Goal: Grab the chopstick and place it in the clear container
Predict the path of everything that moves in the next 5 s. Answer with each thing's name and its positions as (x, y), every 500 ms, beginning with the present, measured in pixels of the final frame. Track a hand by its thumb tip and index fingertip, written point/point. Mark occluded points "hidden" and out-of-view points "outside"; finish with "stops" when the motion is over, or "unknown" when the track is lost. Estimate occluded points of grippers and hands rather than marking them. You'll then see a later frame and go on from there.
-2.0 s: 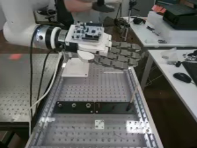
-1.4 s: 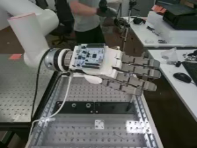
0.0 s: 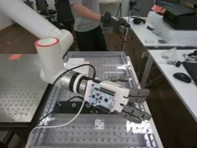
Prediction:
five-fingered robot hand: (127, 80)/(149, 91) (129, 81)/(146, 89) (132, 80)/(145, 86) (133, 81)/(145, 85) (134, 83)/(144, 86) (135, 85)/(144, 86) (135, 85)/(148, 88) (134, 85)/(148, 88) (132, 84)/(146, 87) (131, 84)/(145, 87) (133, 82)/(144, 84)

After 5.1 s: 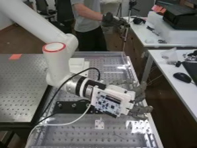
wooden chopstick: (134, 95) (134, 95) (133, 96) hidden hidden hidden hidden (118, 38) (116, 38) (113, 42) (114, 48)
five-fingered robot hand: (133, 81)/(144, 83) (134, 82)/(143, 84) (134, 87)/(138, 87) (135, 74)/(140, 74) (136, 61)/(142, 61) (136, 49)/(142, 49) (129, 39)/(134, 39) (122, 29)/(127, 29) (119, 26)/(124, 25) (119, 30)/(124, 28) (119, 40)/(124, 38)
human hand in black glove on the left: (119, 19)/(122, 22) (119, 19)/(122, 22) (119, 21)/(120, 22) outside outside outside outside outside outside (113, 8)/(115, 10) (112, 10)/(114, 12)

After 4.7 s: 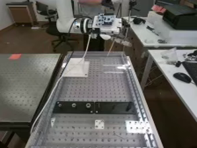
wooden chopstick: (113, 44) (115, 50) (114, 56) (114, 62) (115, 65) stops
five-fingered robot hand: (119, 33)/(124, 30) (119, 45)/(124, 44) (120, 52)/(125, 52) (120, 59)/(125, 59) (120, 61)/(126, 61) (120, 55)/(131, 56) (121, 38)/(137, 37) (121, 22)/(140, 18) (126, 20)/(144, 16) (142, 19)/(163, 15) (149, 17)/(172, 14)
human hand in black glove on the left: (113, 8)/(115, 10) (112, 11)/(114, 13) (112, 13)/(114, 15) (112, 15)/(114, 17) (113, 15)/(115, 17) (114, 10)/(118, 11) (115, 4)/(120, 4) outside outside outside outside
bare human hand on the right: outside outside outside outside outside outside outside outside (135, 13)/(141, 11) (162, 11)/(170, 9) (173, 10)/(181, 9)

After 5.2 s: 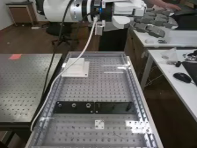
bare human hand on the right: (173, 10)/(181, 9) (173, 10)/(181, 9) (173, 9)/(181, 9) (173, 9)/(181, 9) (173, 9)/(181, 9) (173, 9)/(181, 9) (173, 9)/(181, 9) (173, 9)/(181, 9) (173, 9)/(181, 9) (160, 8)/(166, 7) (150, 7)/(155, 6)

